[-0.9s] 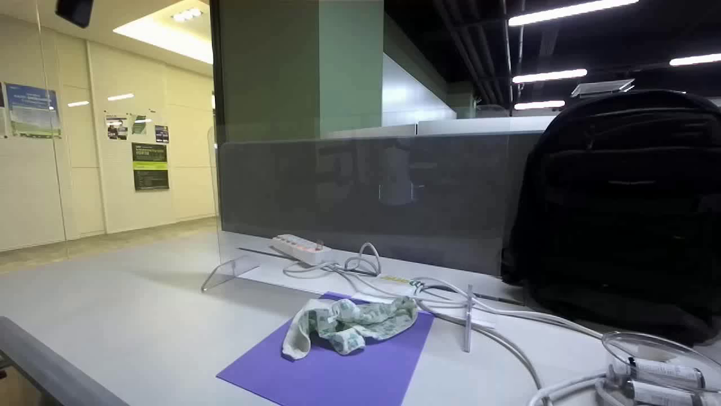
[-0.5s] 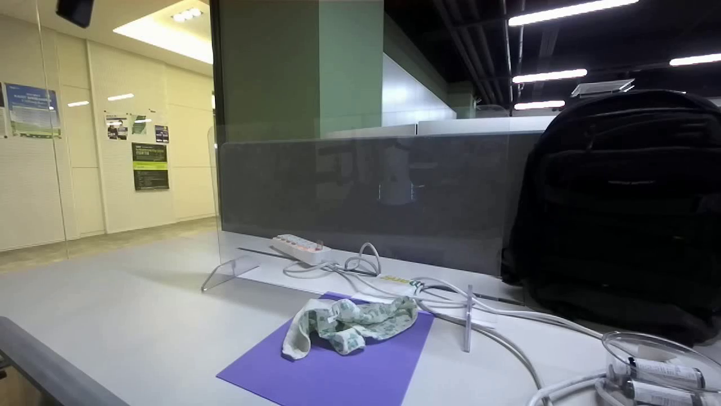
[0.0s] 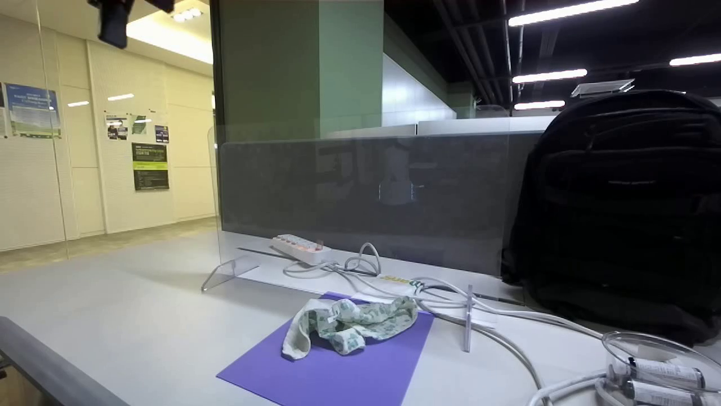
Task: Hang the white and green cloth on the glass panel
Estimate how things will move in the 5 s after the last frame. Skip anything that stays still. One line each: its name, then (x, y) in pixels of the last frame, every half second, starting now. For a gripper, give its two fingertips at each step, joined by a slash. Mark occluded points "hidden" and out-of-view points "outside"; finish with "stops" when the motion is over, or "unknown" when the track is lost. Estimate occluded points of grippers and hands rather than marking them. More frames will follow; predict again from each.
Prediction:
gripper: (162, 9)/(118, 43) (259, 118)/(217, 131) (288, 198)/(248, 196) (306, 221)/(267, 215) (306, 221)/(267, 214) (326, 222)/(286, 217) (325, 246)/(285, 242) (333, 273)/(294, 266) (341, 299)/(306, 285) (345, 312)/(311, 297) (340, 324)/(318, 313)

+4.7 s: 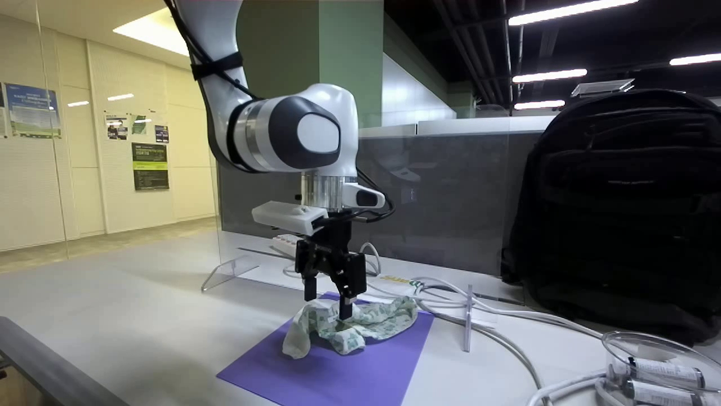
white and green cloth: (347, 324) (347, 322) (347, 321) (346, 311) (328, 268) (297, 220) (296, 209) (295, 198) (299, 181) (310, 154) (321, 145)
gripper: (346, 317)/(312, 301) (337, 324)/(320, 315) (326, 320)/(326, 320) (321, 275)/(321, 275) (303, 188)/(303, 188) (297, 139)/(297, 139) (294, 157)/(294, 157) (297, 127)/(297, 127) (314, 76)/(313, 76) (340, 55)/(340, 55) (366, 75)/(366, 74)

